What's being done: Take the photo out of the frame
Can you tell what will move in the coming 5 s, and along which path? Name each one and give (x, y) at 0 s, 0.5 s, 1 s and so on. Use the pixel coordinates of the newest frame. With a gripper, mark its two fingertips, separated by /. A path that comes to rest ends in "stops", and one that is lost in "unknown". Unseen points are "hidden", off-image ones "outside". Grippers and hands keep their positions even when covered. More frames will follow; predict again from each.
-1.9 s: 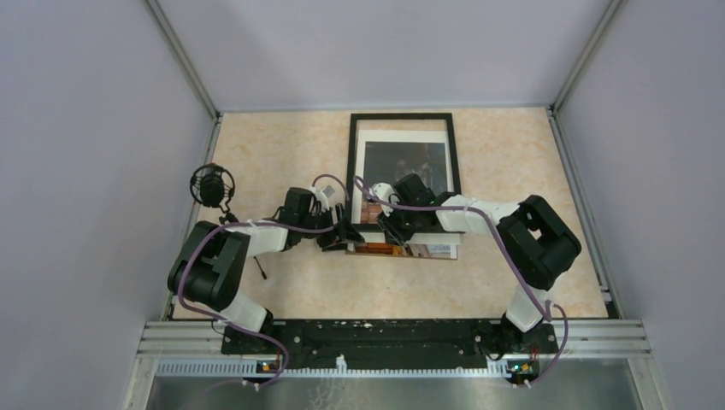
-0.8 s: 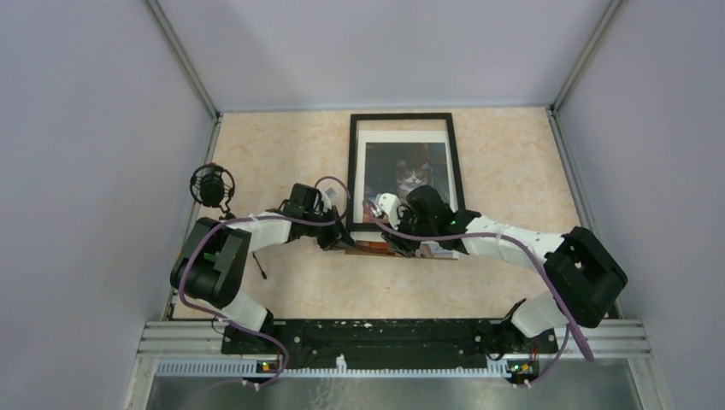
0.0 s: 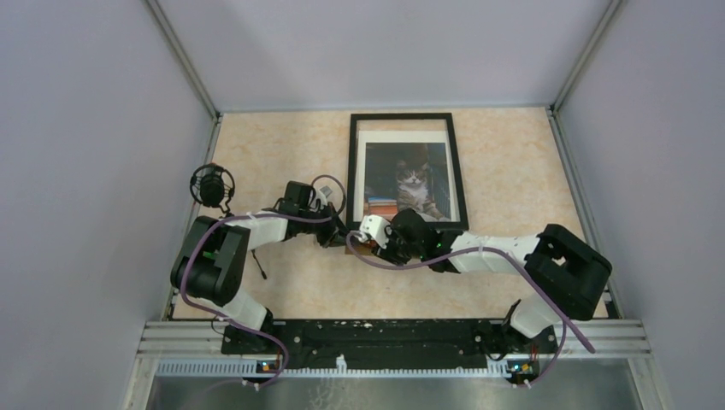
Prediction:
cat photo print: (404, 198) (404, 200) (403, 206) (403, 214) (410, 198) (424, 150) (425, 123) (416, 138) (407, 159) (406, 167) (408, 167)
robot's left gripper: (358, 241)/(358, 241) (358, 239)/(358, 239) (347, 244)/(360, 234) (316, 226)/(336, 214) (307, 220)/(327, 209) (305, 214)/(325, 203) (292, 211)/(311, 198) (293, 205)/(311, 195) (293, 199)/(312, 191) (297, 199)/(316, 193) (313, 196)/(334, 195)
robot's right gripper: (384, 252)/(389, 239) (392, 247)/(392, 247) (387, 246)/(387, 246) (380, 234)/(380, 234) (393, 173)/(393, 173) (428, 95)/(428, 95) (423, 37)/(423, 37) (399, 170)/(399, 170) (390, 198)/(390, 198) (389, 213)/(389, 213) (393, 211)/(393, 211)

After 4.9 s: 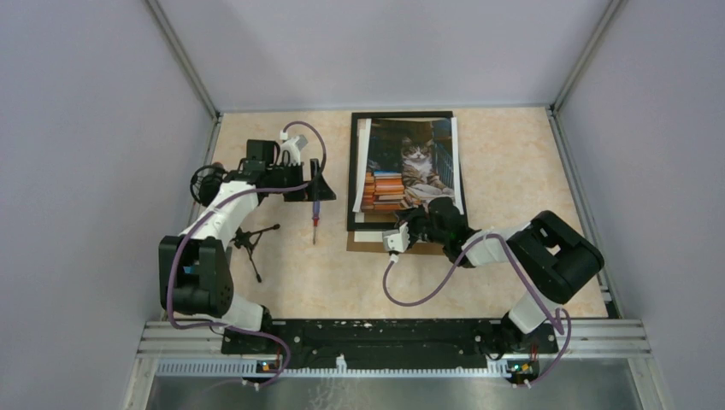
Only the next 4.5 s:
robot's left gripper: (313, 197)/(334, 196) (311, 196)/(332, 195) (313, 192)/(334, 191) (317, 192)/(339, 194) (322, 184)/(344, 187) (323, 180)/(345, 184) (322, 180)/(344, 184) (321, 178)/(343, 182) (320, 160)/(342, 167) (319, 112)/(343, 120)
robot's right gripper: (394, 210)/(394, 210) (395, 218)/(395, 218) (390, 214)/(390, 214) (395, 210)/(391, 190) (416, 176)/(425, 151) (473, 137)/(494, 133) (468, 138)/(487, 135) (450, 130)/(468, 125) (457, 126)/(478, 121) (475, 123)/(497, 122)

